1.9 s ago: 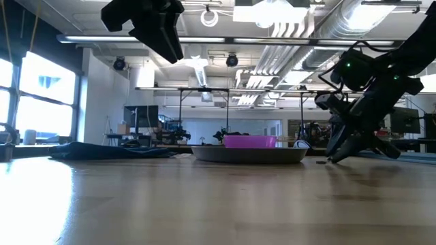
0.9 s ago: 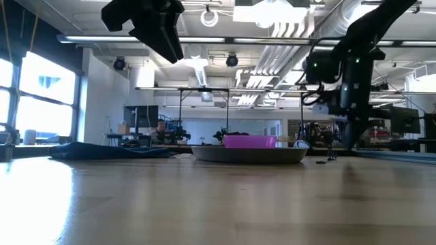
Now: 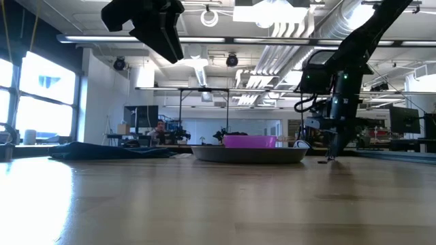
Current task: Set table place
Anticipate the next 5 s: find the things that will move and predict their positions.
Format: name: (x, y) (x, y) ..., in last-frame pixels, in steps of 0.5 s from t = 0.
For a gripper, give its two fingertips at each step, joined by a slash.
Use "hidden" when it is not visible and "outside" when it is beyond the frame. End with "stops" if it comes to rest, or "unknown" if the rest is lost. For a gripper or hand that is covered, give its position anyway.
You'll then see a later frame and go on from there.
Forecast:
metal fork: (328, 159) (329, 159) (329, 159) (330, 159) (339, 159) (352, 160) (353, 160) (352, 160) (349, 159) stops
robot's right gripper: (335, 156)/(335, 156) (324, 154)/(324, 154) (318, 154)/(318, 154) (323, 156)/(323, 156) (331, 162)/(331, 162) (331, 135)/(331, 135) (353, 146)/(353, 146) (352, 159)/(352, 159) (348, 156)/(348, 156) (352, 149)/(352, 149) (352, 163)/(352, 163)

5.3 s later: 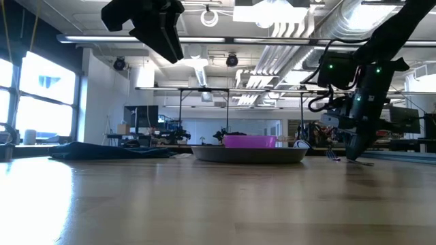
metal fork: (348, 159) (326, 159) (324, 159) (324, 159) stops
robot's right gripper: (348, 161)/(348, 161) (333, 156)/(333, 156) (344, 162)/(344, 162) (338, 160)/(338, 160) (316, 141)/(316, 141) (306, 151)/(306, 151) (301, 157)/(301, 157) (300, 152)/(300, 152) (300, 152)/(300, 152) (310, 155)/(310, 155) (306, 150)/(306, 150)

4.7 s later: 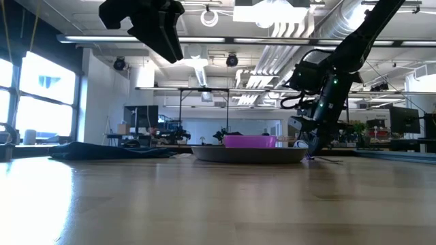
robot's left gripper: (180, 60)/(174, 62) (180, 60)/(174, 62) (180, 60)/(174, 62) (180, 60)/(174, 62) (180, 60)/(174, 62) (180, 60)/(176, 61) (185, 57)/(182, 57) (232, 10)/(233, 0) (230, 33)/(232, 25) (242, 61)/(244, 52) (250, 78)/(252, 70)
robot's right gripper: (311, 155)/(311, 155) (307, 140)/(307, 140) (354, 102)/(354, 102) (420, 87)/(430, 92) outside outside outside (347, 102)/(347, 102) (294, 8)/(294, 8) (287, 31)/(287, 31) (276, 26)/(276, 26)

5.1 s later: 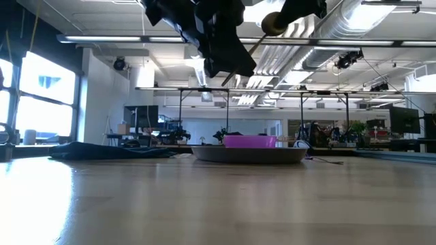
wooden spoon: (258, 45) (257, 50) (226, 69) (219, 70) (220, 117) (225, 123) (218, 125) (225, 128) (228, 135) stops
robot's left gripper: (252, 76)/(254, 69) (249, 78)/(250, 77) (206, 96)/(206, 96) (198, 82)/(198, 82) (192, 125)/(191, 125) (203, 130)/(202, 130) (192, 127)/(192, 127) (198, 133)/(198, 133) (201, 140)/(201, 141) (204, 139)/(201, 141) (217, 116)/(214, 118)
robot's right gripper: (276, 26)/(276, 26) (281, 30)/(281, 30) (293, 26)/(295, 33) (310, 1)/(315, 7) outside stops

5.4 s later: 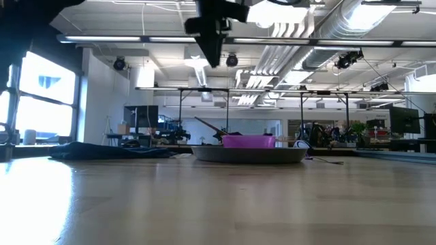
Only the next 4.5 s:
robot's left gripper: (216, 68)/(213, 69) (185, 1)/(185, 1) (133, 7)/(133, 7) (101, 49)/(101, 49) (98, 72)/(98, 72) stops
robot's right gripper: outside (356, 14)/(356, 14) outside (356, 8)/(356, 8) (340, 40)/(340, 40) (340, 71)/(340, 71) stops

